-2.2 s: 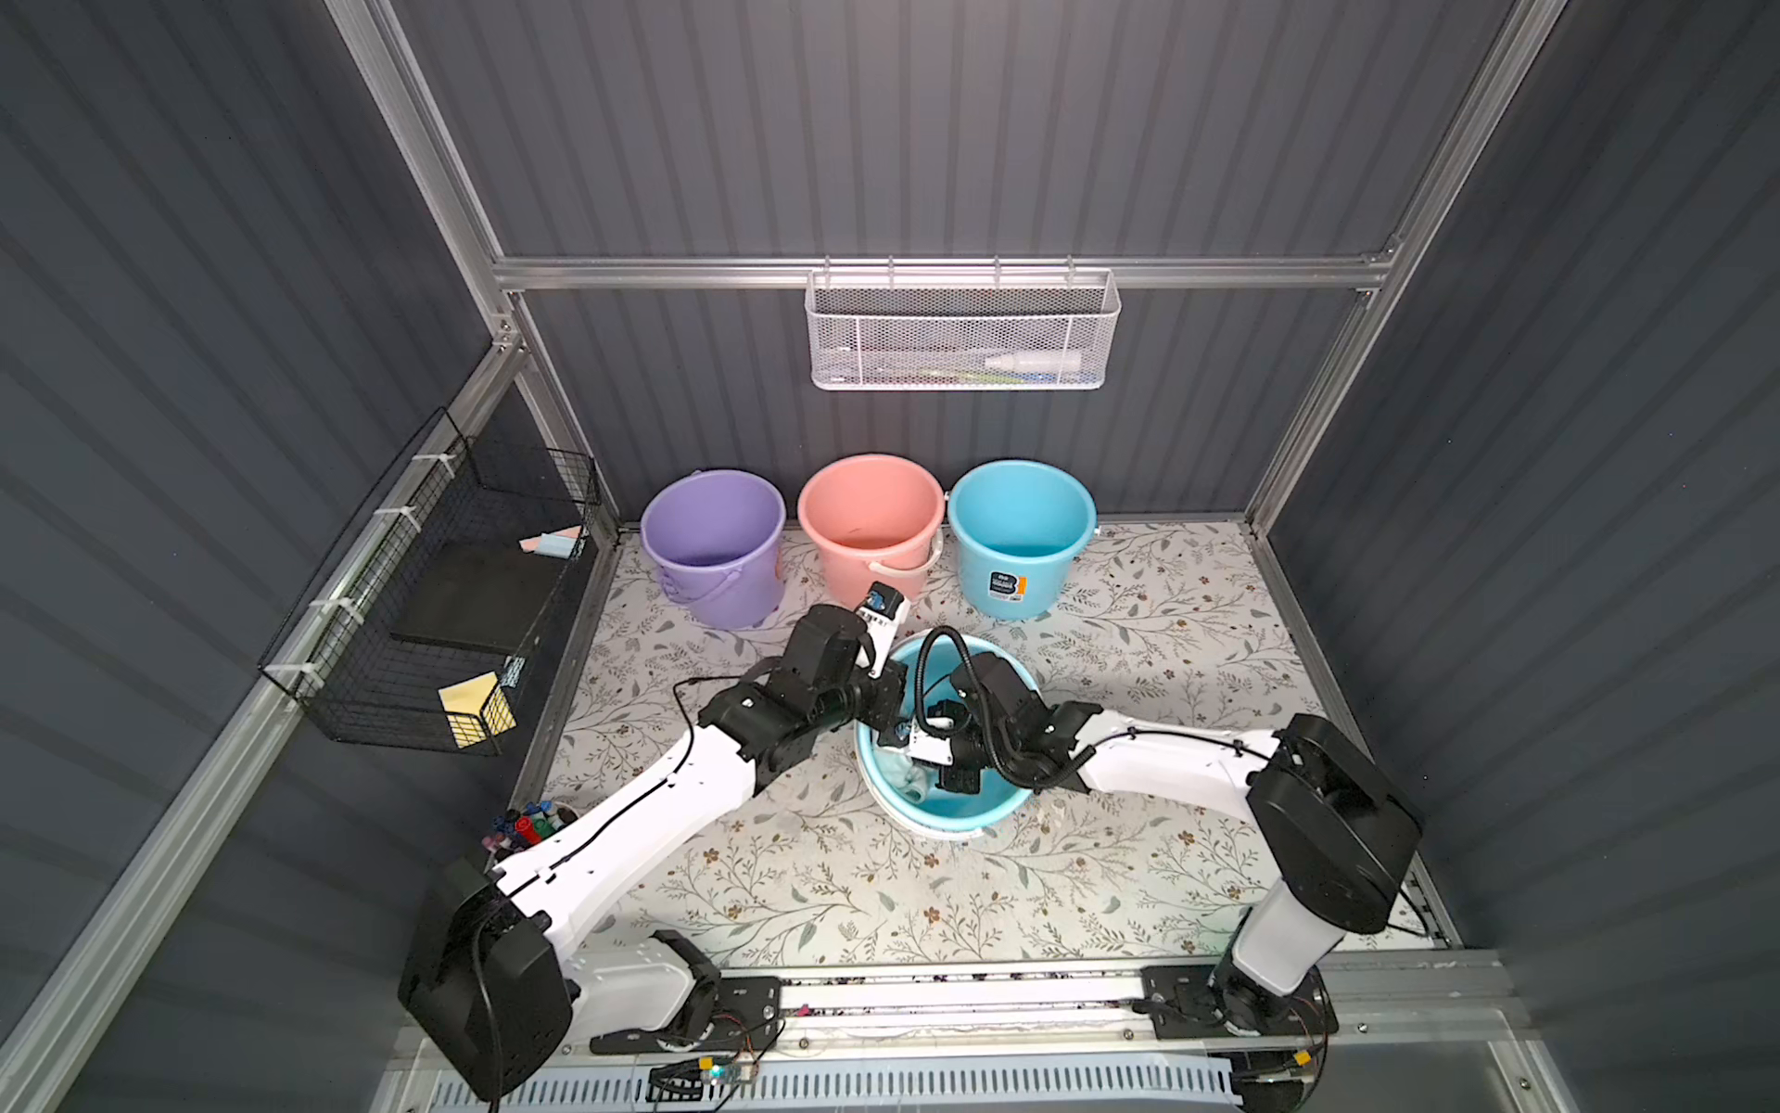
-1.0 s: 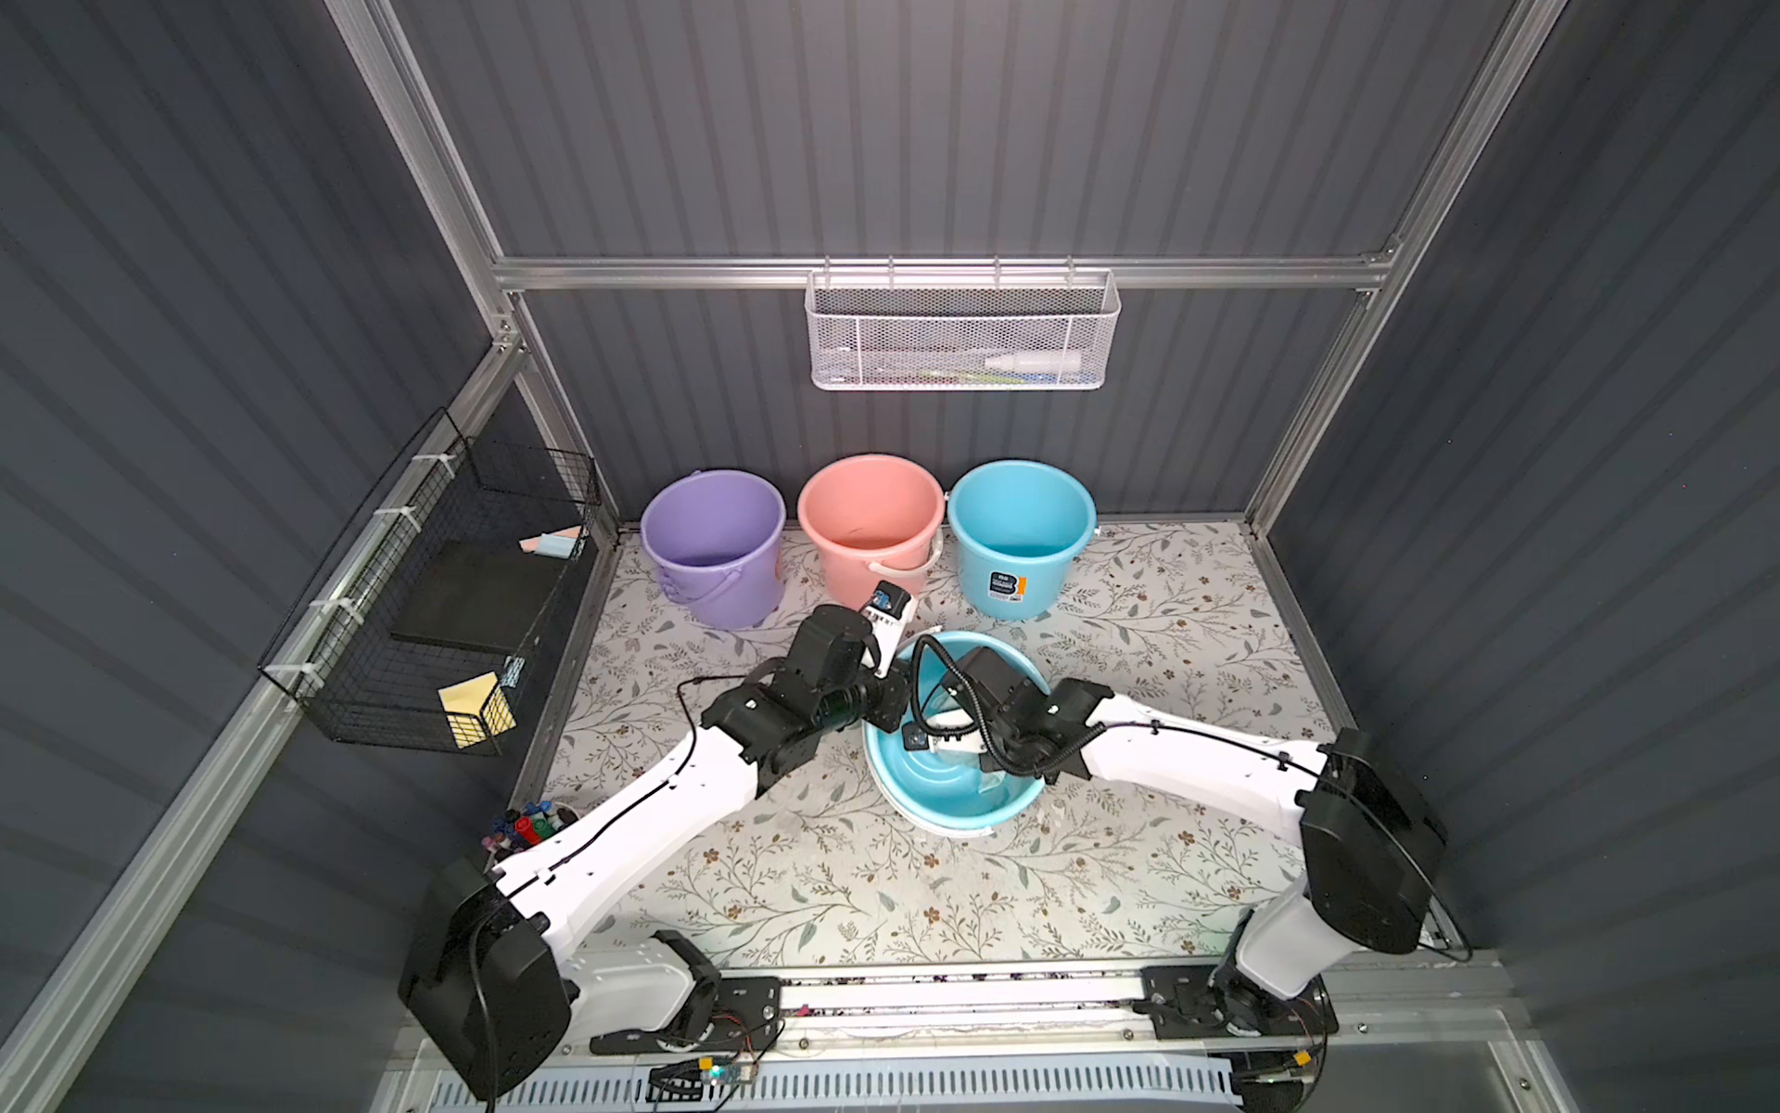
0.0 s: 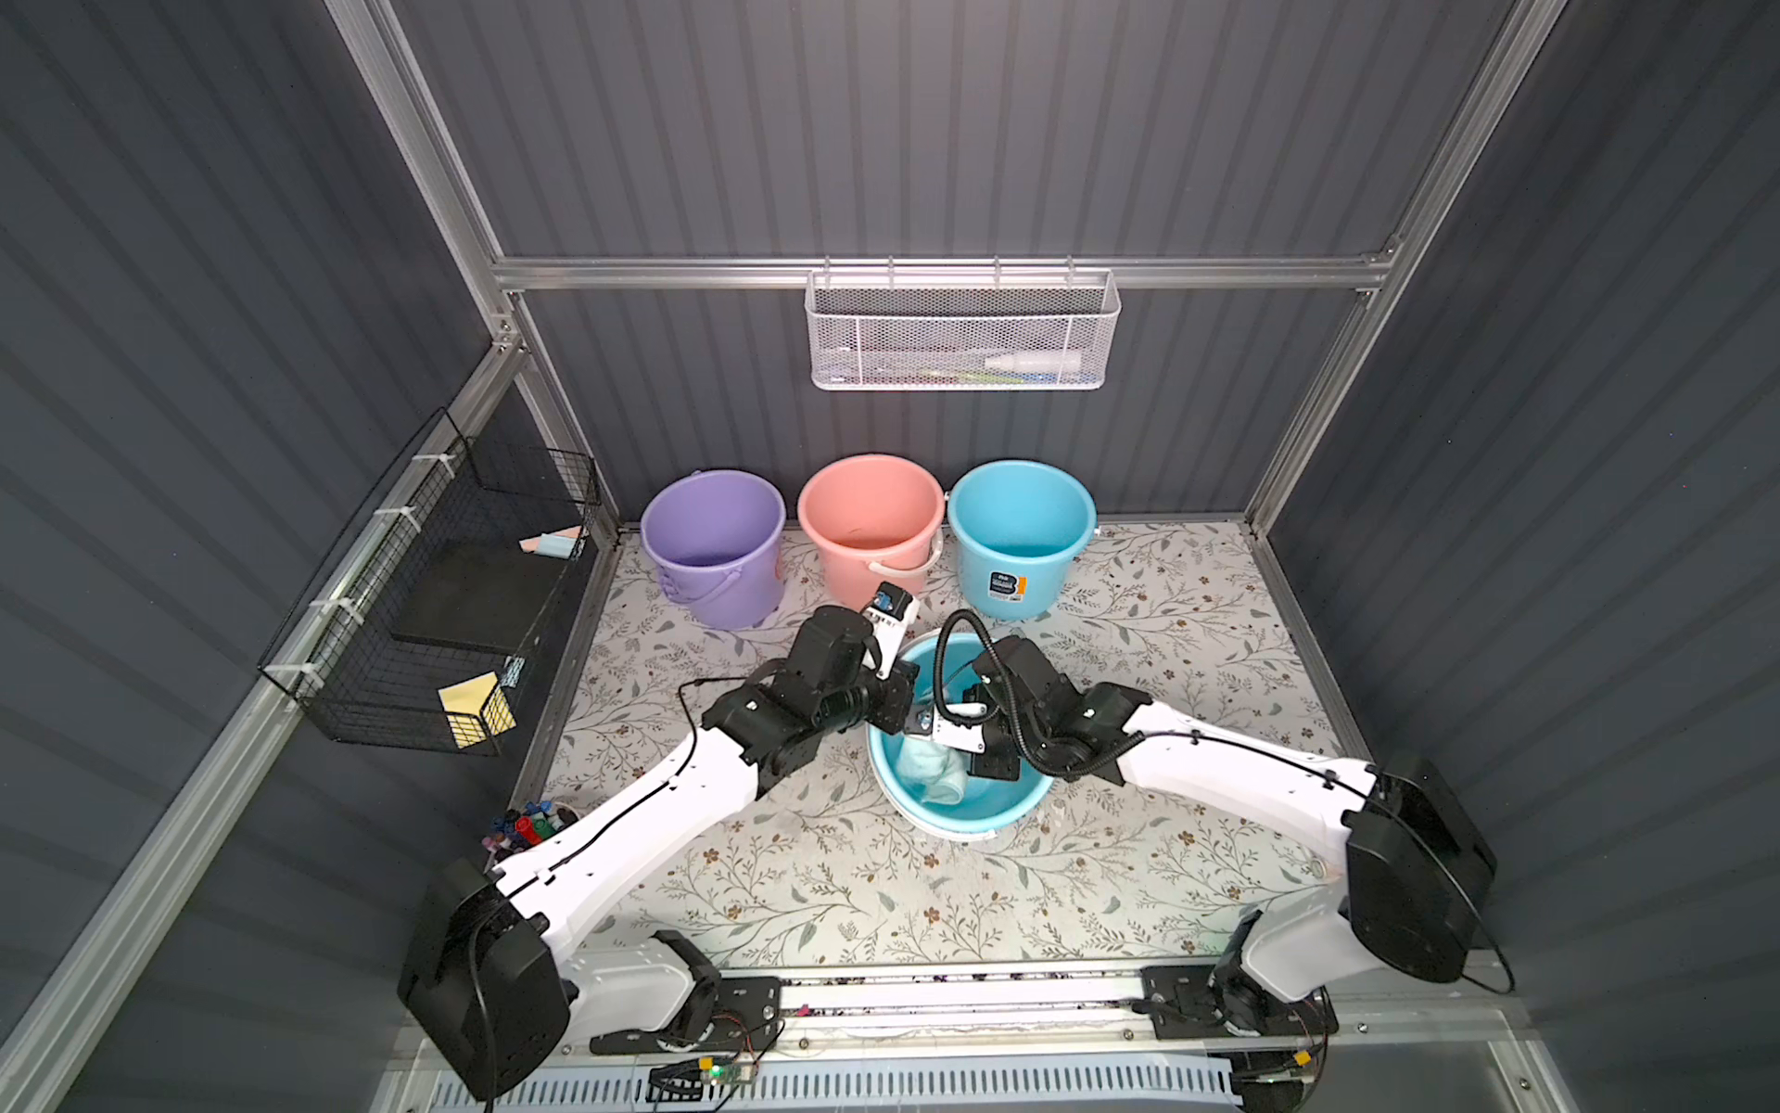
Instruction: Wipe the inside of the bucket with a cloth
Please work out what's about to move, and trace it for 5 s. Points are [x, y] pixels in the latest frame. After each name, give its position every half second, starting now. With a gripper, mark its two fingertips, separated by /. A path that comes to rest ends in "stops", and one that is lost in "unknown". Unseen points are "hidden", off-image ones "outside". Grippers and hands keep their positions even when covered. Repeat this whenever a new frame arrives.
pale green cloth: [934, 765] [952, 704] [949, 686] [952, 693] [971, 688] [991, 684] [963, 690] [933, 714] [945, 736] [971, 754] [982, 771]
robot's right gripper: [946, 738]/[947, 734] [984, 688]/[984, 685] [962, 679]/[961, 676] [940, 687]/[940, 685] [965, 665]/[965, 662] [1006, 672]/[1005, 669] [983, 681]/[982, 678] [955, 698]/[954, 695] [982, 704]/[982, 701] [1027, 721]/[1027, 718] [1015, 764]/[1016, 762]

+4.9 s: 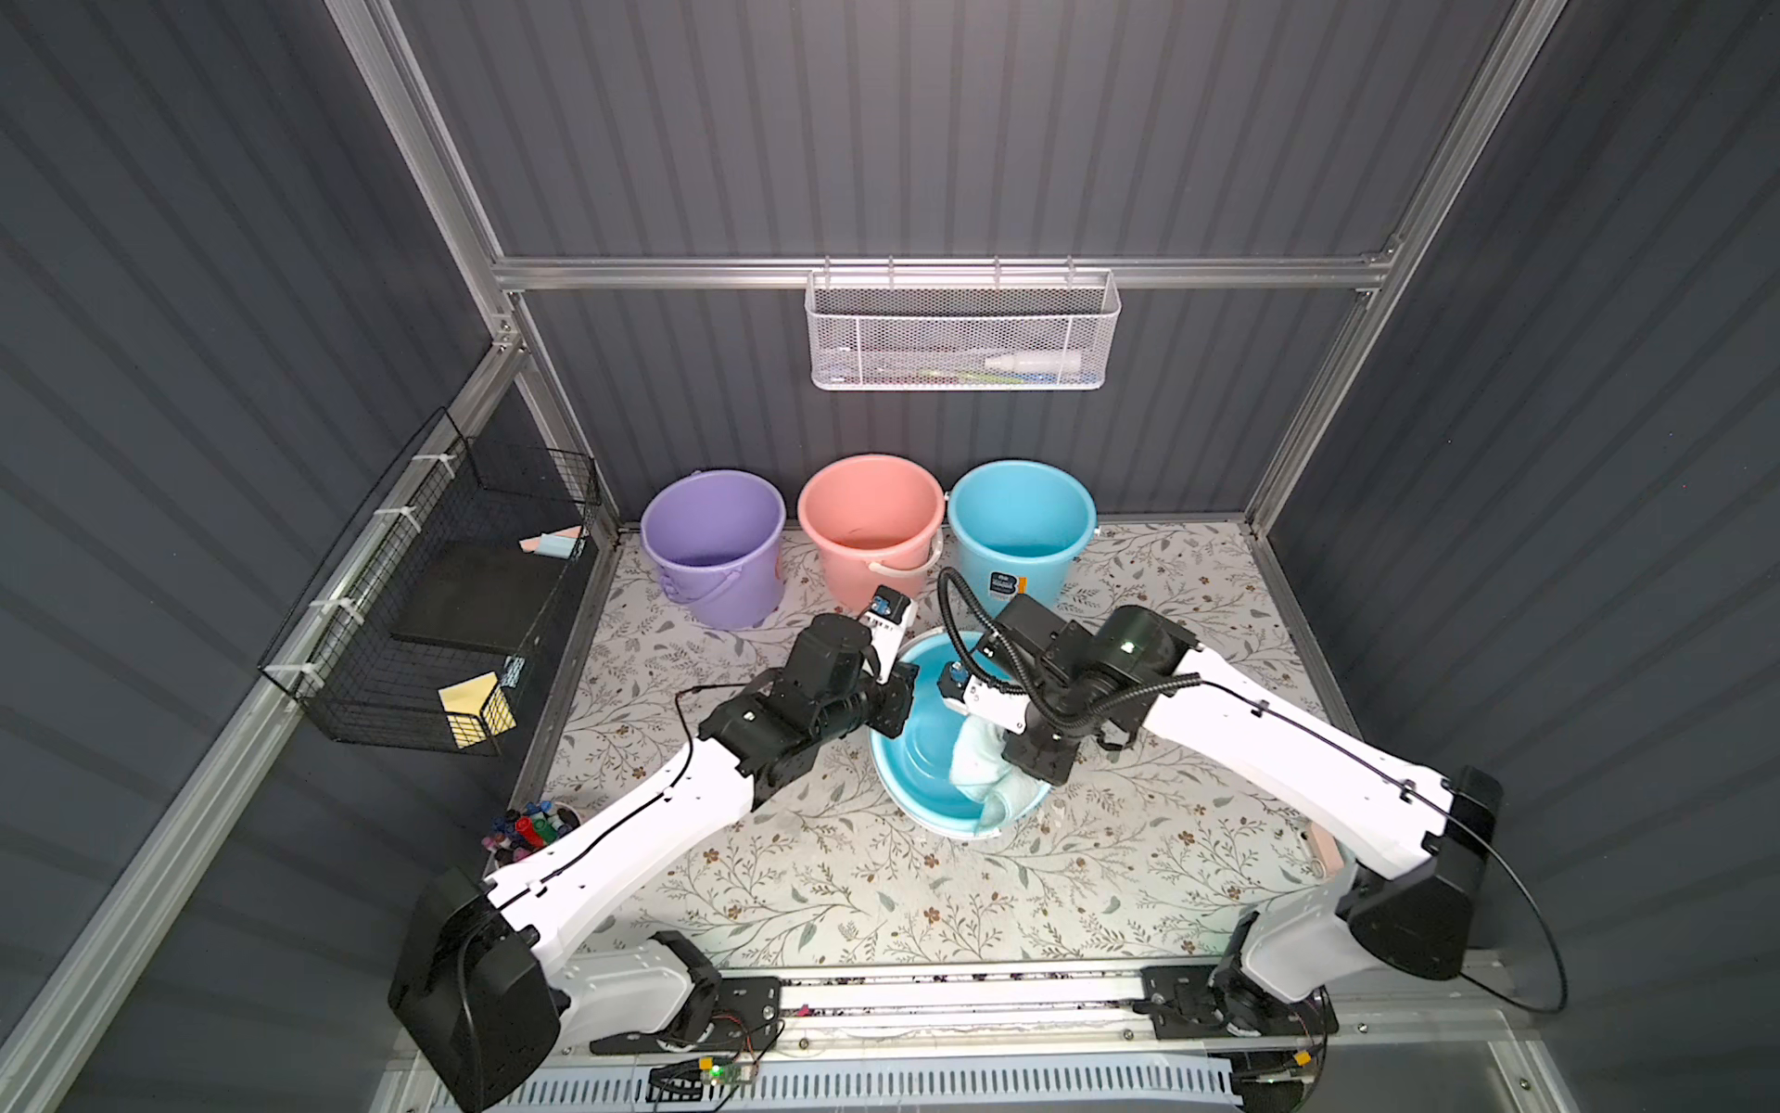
light blue bucket with white handle: [962, 735] [960, 738] [952, 729] [951, 725] [953, 729] [951, 730] [949, 724] [952, 722] [952, 714] [949, 703] [946, 691]
pale green cloth: [990, 768] [961, 774] [938, 763] [941, 758] [940, 768] [923, 774] [914, 758] [914, 751] [913, 743] [908, 734] [904, 724]
robot's right gripper: [1019, 753]/[1021, 750] [996, 774]/[998, 772] [964, 764]/[966, 763] [969, 760]/[972, 759] [978, 792]/[981, 791] [940, 794]/[943, 794] [919, 776]/[922, 777] [912, 773]/[915, 774] [906, 750]/[908, 752] [892, 722]/[893, 725] [884, 706]/[885, 709]

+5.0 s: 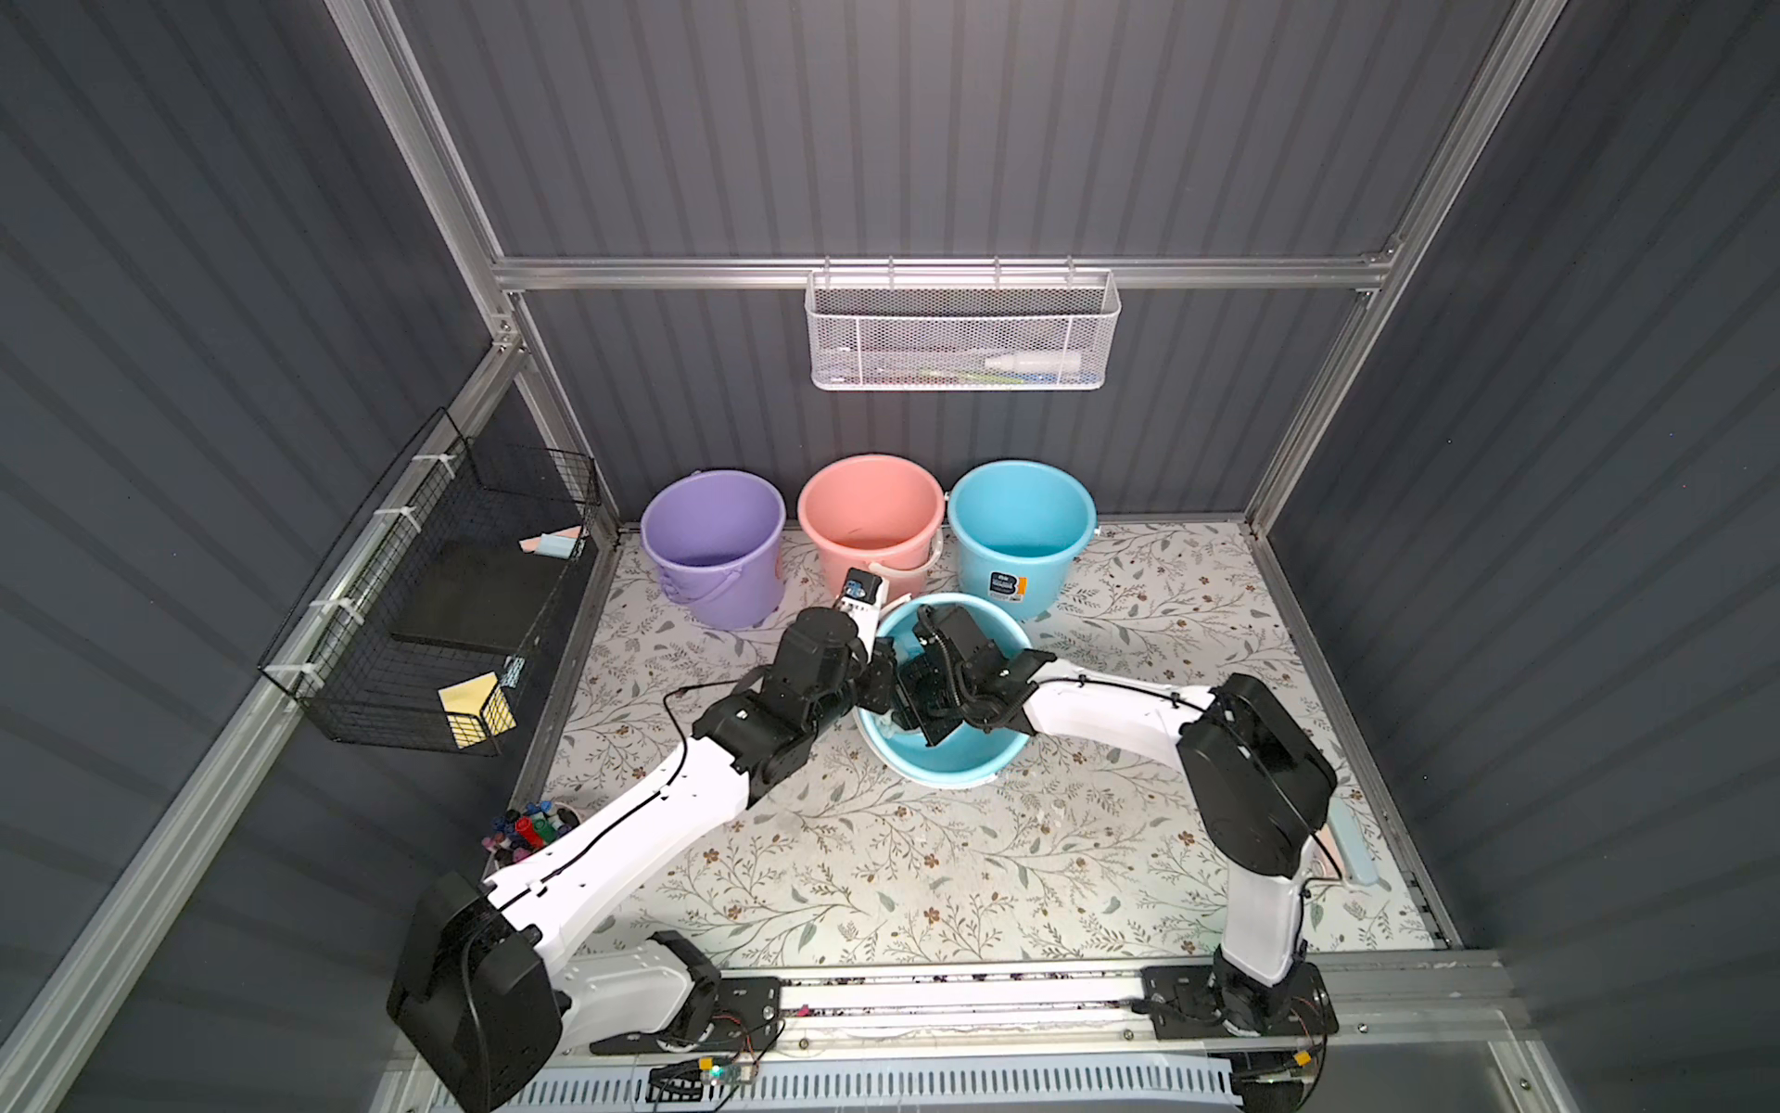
pale green cloth: [904, 723] [911, 719] [931, 703] [957, 704] [971, 693] [942, 680] [921, 700] [921, 708] [923, 692] [948, 673] [954, 684]
robot's right gripper: [883, 705]/[884, 708] [884, 703]/[886, 706] [931, 713]/[933, 715] [983, 695]/[985, 694] [1008, 686]/[1008, 683] [943, 656]/[941, 654] [915, 664]/[913, 662] [901, 663]/[900, 662] [922, 662]/[921, 660] [978, 666]/[976, 664] [979, 663]/[977, 661]

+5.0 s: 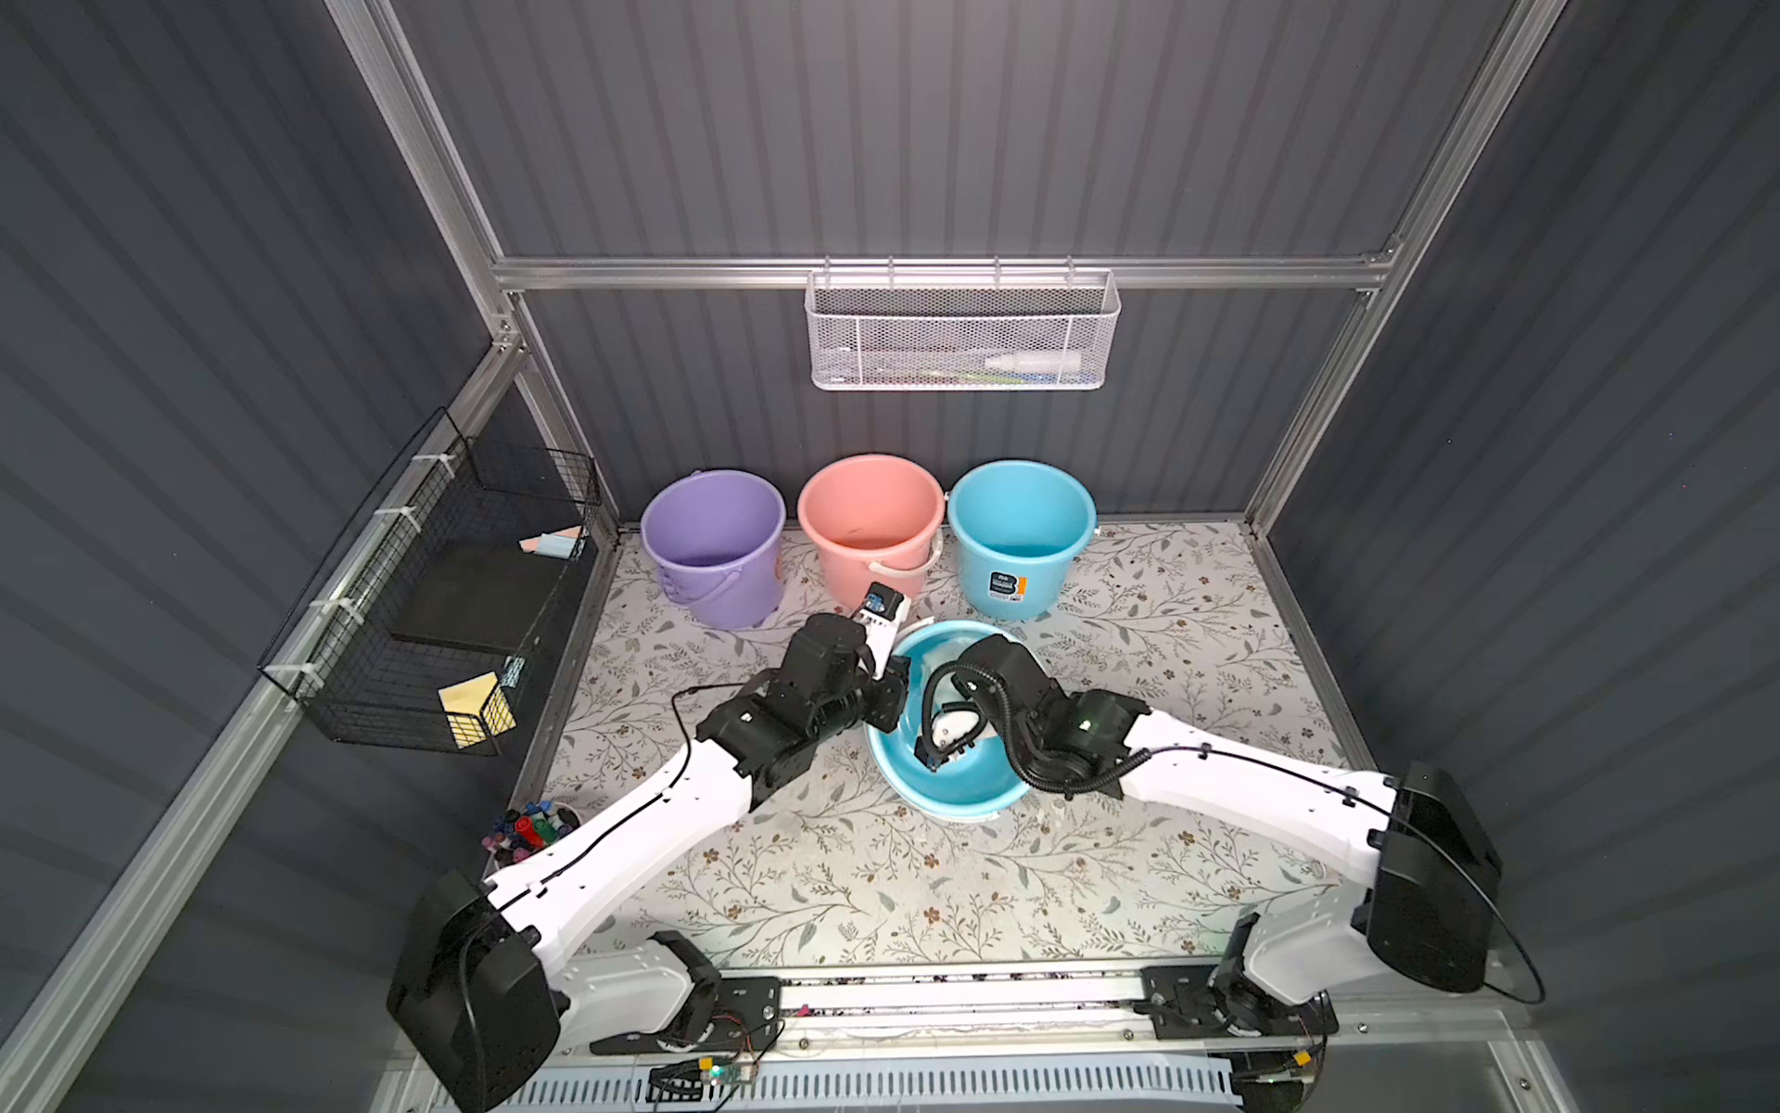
pale green cloth: [954, 684] [929, 690] hidden hidden [942, 686] [994, 719] [947, 781] [934, 716] [973, 700] [997, 775] [944, 791]
robot's right gripper: [979, 663]/[977, 661] [967, 678]/[965, 676] [958, 687]/[957, 685] [941, 676]/[939, 674] [953, 654]/[951, 652] [1042, 720]/[1039, 718] [961, 779]/[959, 776] [932, 688]/[930, 685] [995, 663]/[993, 660] [1038, 768]/[1036, 765] [947, 789]/[946, 786]

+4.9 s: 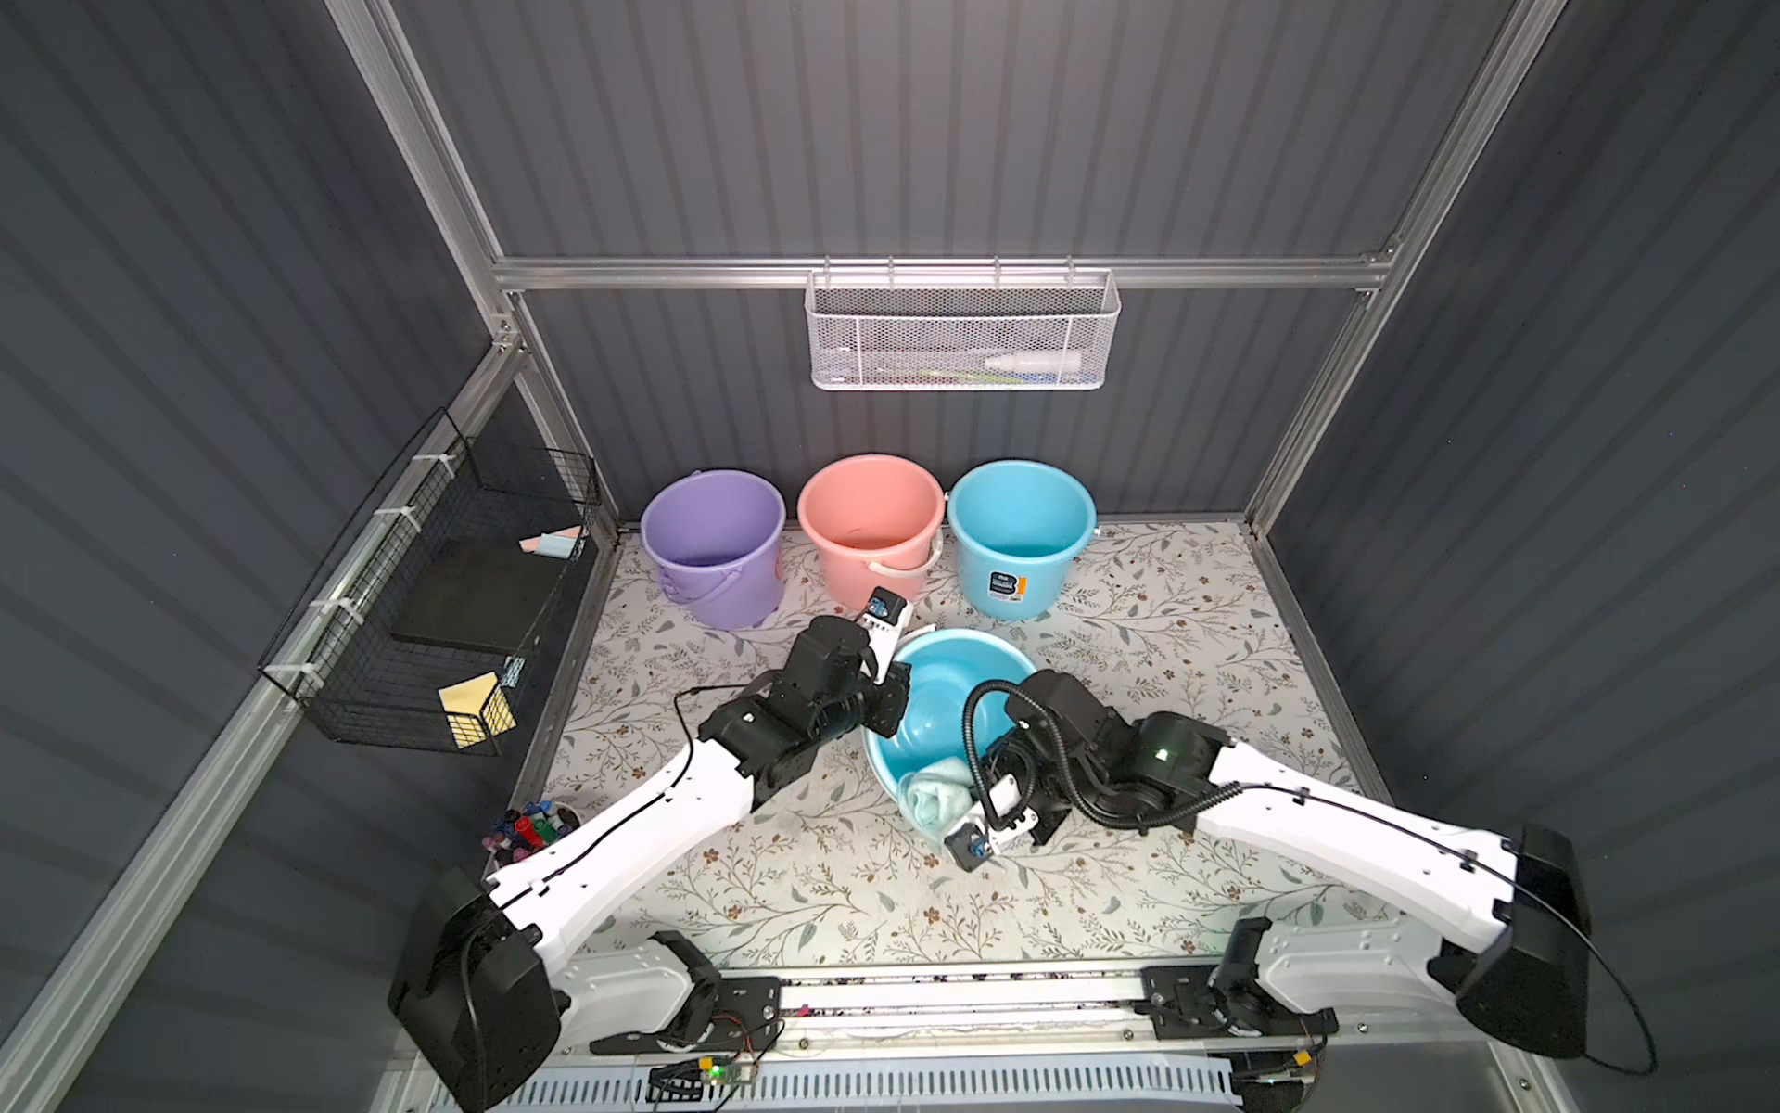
light blue bucket with white handle: [954, 732] [957, 730] [960, 728] [967, 720] [980, 705] [972, 694] [940, 691] stops
pale green cloth: [940, 799] [959, 760] [979, 722] [979, 702] [951, 712] [986, 682] [1082, 634] [1061, 730] [1108, 710] [1107, 711] [1082, 730]
robot's left gripper: [902, 667]/[909, 670] [902, 666]/[908, 670] [903, 664]/[910, 667] [908, 667]/[914, 671] [918, 651]/[925, 653] [895, 645]/[903, 644] [866, 659]/[878, 657] [833, 653]/[881, 644] [761, 643]/[831, 622] [744, 651]/[809, 622] [750, 652]/[814, 624]
robot's right gripper: [968, 800]/[966, 796] [920, 710]/[918, 707] [973, 656]/[972, 653] [1043, 724]/[1042, 721] [991, 793]/[990, 790] [1042, 625]/[1044, 622] [1111, 667]/[1114, 667] [1050, 726]/[1108, 739] [1136, 670]/[1197, 702] [1073, 669]/[1111, 687] [1110, 736]/[1174, 766]

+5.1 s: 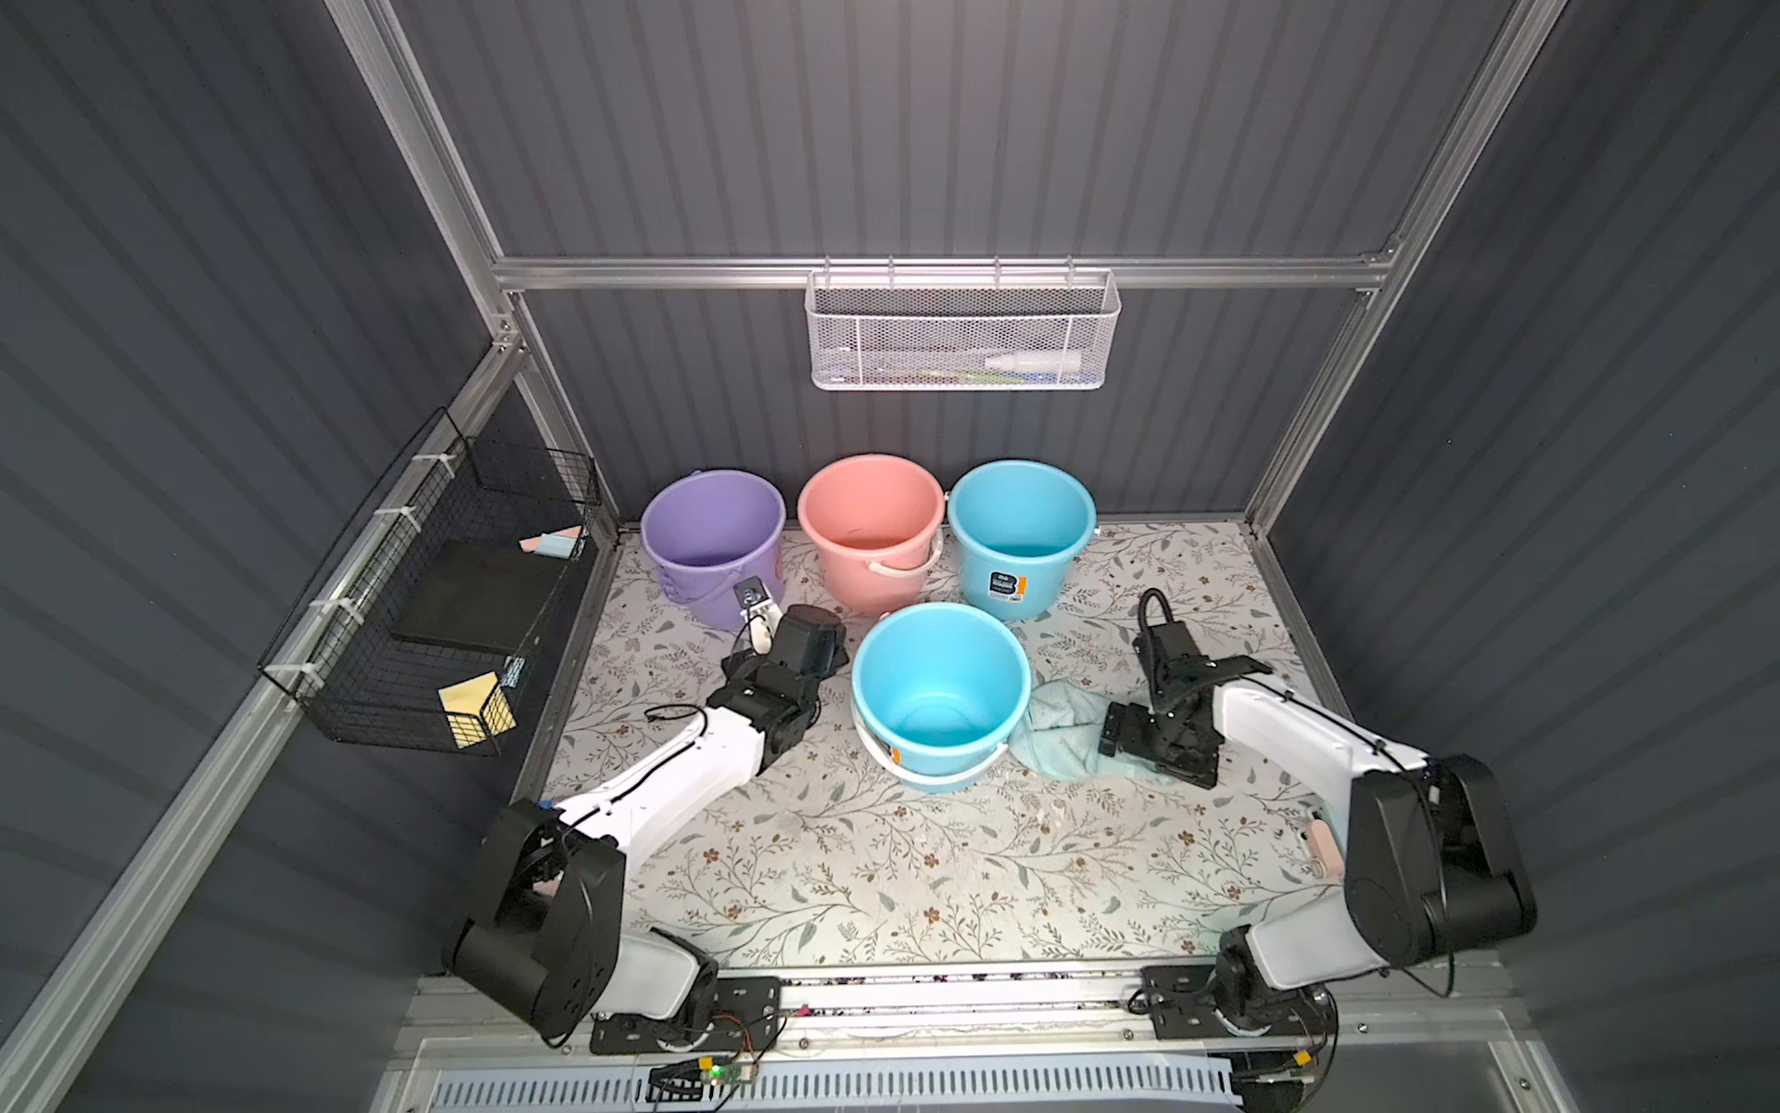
pale green cloth: [1079, 735] [1093, 729] [1113, 712] [1121, 697] [1110, 708] [1112, 712] [1107, 754] stops
robot's left gripper: [752, 653]/[815, 626] [755, 654]/[818, 627] [753, 650]/[817, 623] [785, 614]/[849, 597] [939, 537]/[995, 559] [1081, 588]/[1123, 625] [1143, 646]/[1151, 656] [1019, 577]/[1087, 605] [727, 646]/[798, 617] [664, 673]/[728, 641] [659, 642]/[724, 620]
robot's right gripper: [1109, 752]/[1177, 774] [1100, 755]/[1172, 769] [1109, 659]/[1183, 684] [1114, 627]/[1177, 654] [1107, 627]/[1162, 657] [1117, 614]/[1155, 655] [1128, 602]/[1161, 646] [1180, 611]/[1234, 654] [1202, 662]/[1273, 689] [1170, 666]/[1237, 681] [1148, 665]/[1210, 674]

